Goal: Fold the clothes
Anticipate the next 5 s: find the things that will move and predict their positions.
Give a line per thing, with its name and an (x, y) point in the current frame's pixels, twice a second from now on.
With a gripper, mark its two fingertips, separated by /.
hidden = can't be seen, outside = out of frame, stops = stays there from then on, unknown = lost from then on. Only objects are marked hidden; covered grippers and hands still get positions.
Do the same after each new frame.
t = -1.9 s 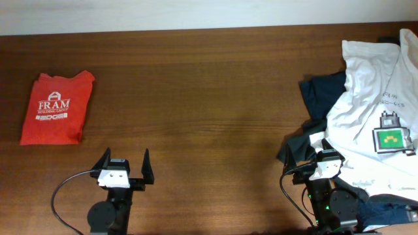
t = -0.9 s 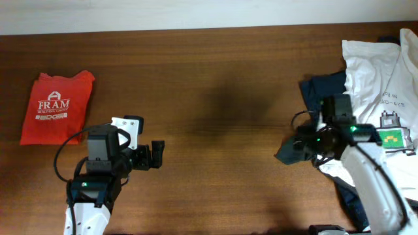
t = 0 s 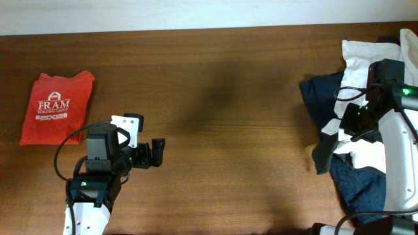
white t-shirt with robot print: (381, 110) (378, 115) (379, 104) (310, 118) (261, 129) (261, 128) (183, 102) (177, 109) (163, 120) (163, 120) (164, 115)
robot's left gripper: (132, 139)/(163, 141) (132, 137)/(163, 140) (132, 135)/(163, 138) (132, 134)/(163, 137) (139, 138)/(168, 140) (168, 142)/(168, 142) (127, 139)/(154, 127) (181, 160)/(181, 160) (96, 161)/(96, 161) (96, 161)/(96, 161) (98, 158)/(98, 158)
robot's right gripper: (350, 130)/(359, 133) (327, 152)/(342, 158) (351, 105)/(352, 105) (232, 103)/(232, 103) (222, 111)/(252, 108) (262, 114)/(294, 117) (273, 114)/(306, 118) (273, 114)/(306, 117) (250, 156)/(277, 162) (251, 163)/(260, 165) (263, 155)/(263, 155)

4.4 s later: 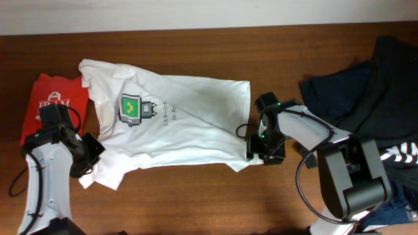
white t-shirt with robot print: (163, 120) (164, 120) (166, 95) (174, 41) (204, 78) (204, 103) (202, 103) (201, 99) stops
robot's left gripper: (96, 161)/(96, 161) (96, 161)/(96, 161) (33, 59)/(33, 59) outside (128, 99)/(128, 99) (132, 166)/(132, 166) (117, 138)/(117, 138) (121, 110)/(121, 110) (118, 121)/(133, 113) (115, 151)/(125, 144) (126, 145)/(132, 140)
robot's right gripper: (247, 161)/(264, 164) (258, 164)/(258, 164) (311, 72)/(312, 72) outside (315, 97)/(316, 97) (310, 162)/(310, 162) (304, 140)/(304, 140) (297, 107)/(297, 107) (290, 107)/(299, 110) (290, 126)/(295, 128) (290, 122)/(290, 122)

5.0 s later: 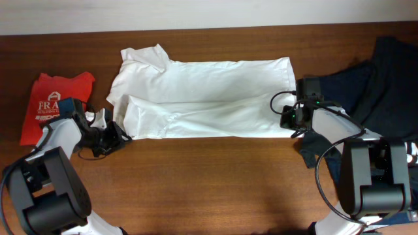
white t-shirt with robot print: (201, 98) (198, 99) (198, 101) (197, 104) (197, 104) (198, 105) (200, 108) (201, 110) (201, 110) (199, 113) (198, 116)
robot's left gripper: (126, 145)/(132, 140) (101, 139)/(101, 139) (90, 129)/(102, 125) (116, 119)/(117, 119) (104, 114)/(121, 105) (111, 138)/(125, 135) (92, 142)/(100, 141) (103, 159)/(113, 156) (102, 157)/(110, 154) (84, 156)/(84, 156) (78, 157)/(81, 156)
robot's right gripper: (290, 122)/(290, 122) (290, 123)/(290, 123) (291, 128)/(291, 128) (291, 128)/(291, 128) (291, 128)/(291, 128) (291, 134)/(292, 134) (292, 137)/(292, 137) (295, 139)/(295, 139) stops

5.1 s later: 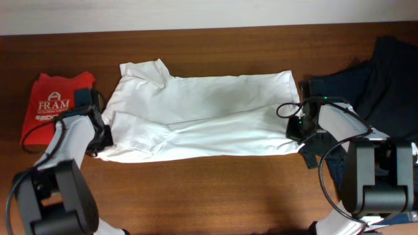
white t-shirt with robot print: (198, 116) (199, 116) (192, 130) (191, 133) (191, 133) (191, 133) (191, 133) (191, 133) (191, 133) (191, 144) (191, 155)
robot's left gripper: (94, 147)/(96, 146) (130, 139)/(132, 139) (101, 154)/(105, 152) (90, 81)/(112, 79) (116, 77)/(133, 77) (111, 78)/(128, 78) (129, 84)/(129, 84) (125, 79)/(125, 79) (116, 81)/(116, 81) (106, 126)/(106, 126) (91, 162)/(91, 162)
robot's right gripper: (296, 141)/(296, 141) (296, 144)/(296, 144) (287, 163)/(289, 163) (294, 130)/(303, 132) (293, 130)/(304, 133) (293, 131)/(304, 133) (292, 123)/(303, 125) (278, 93)/(289, 95) (288, 93)/(288, 93) (306, 120)/(307, 120) (298, 160)/(299, 160)

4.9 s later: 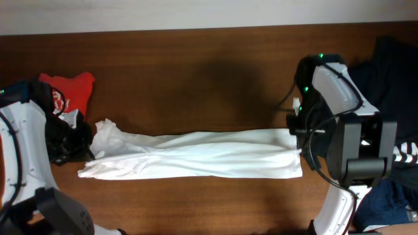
white t-shirt with robot print: (191, 155) (191, 156) (191, 156) (191, 156) (191, 156) (192, 156) (193, 156) (197, 153) (187, 151) (182, 151) (180, 152)
robot's left gripper: (95, 158)/(95, 158) (102, 165)/(102, 165) (107, 142)/(109, 141) (110, 149)/(113, 148) (100, 137)/(108, 133) (101, 137)/(109, 133) (100, 137)/(109, 133) (100, 137)/(109, 134) (93, 146)/(103, 142) stops
robot's right gripper: (298, 150)/(299, 150) (295, 160)/(301, 160) (295, 157)/(301, 158) (295, 158)/(301, 158) (289, 155)/(300, 156) (289, 158)/(300, 160) (298, 161)/(311, 162) (293, 157)/(293, 157) (249, 130)/(250, 130) (207, 144)/(207, 144) (186, 156)/(201, 148)

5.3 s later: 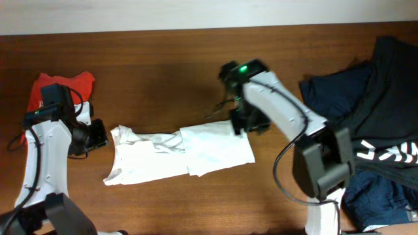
white t-shirt with robot print: (180, 152) (181, 152) (137, 145) (176, 142) (185, 141) (187, 142) (190, 142) (204, 138) (204, 138) (123, 121) (57, 108)
robot's left gripper: (94, 146)/(108, 141) (129, 155)/(131, 154) (89, 138)/(89, 138) (179, 124)/(180, 124) (185, 126)/(187, 126) (166, 116)/(171, 116) (156, 123)/(162, 123) (154, 109)/(172, 109) (205, 116)/(211, 118) (83, 83)/(84, 83) (36, 88)/(36, 87)
robot's right gripper: (241, 137)/(257, 135) (256, 131)/(273, 130) (279, 127)/(296, 128) (274, 128)/(291, 128) (218, 149)/(230, 148) (244, 121)/(260, 121) (220, 168)/(220, 168) (255, 113)/(266, 112) (266, 117)/(278, 117) stops

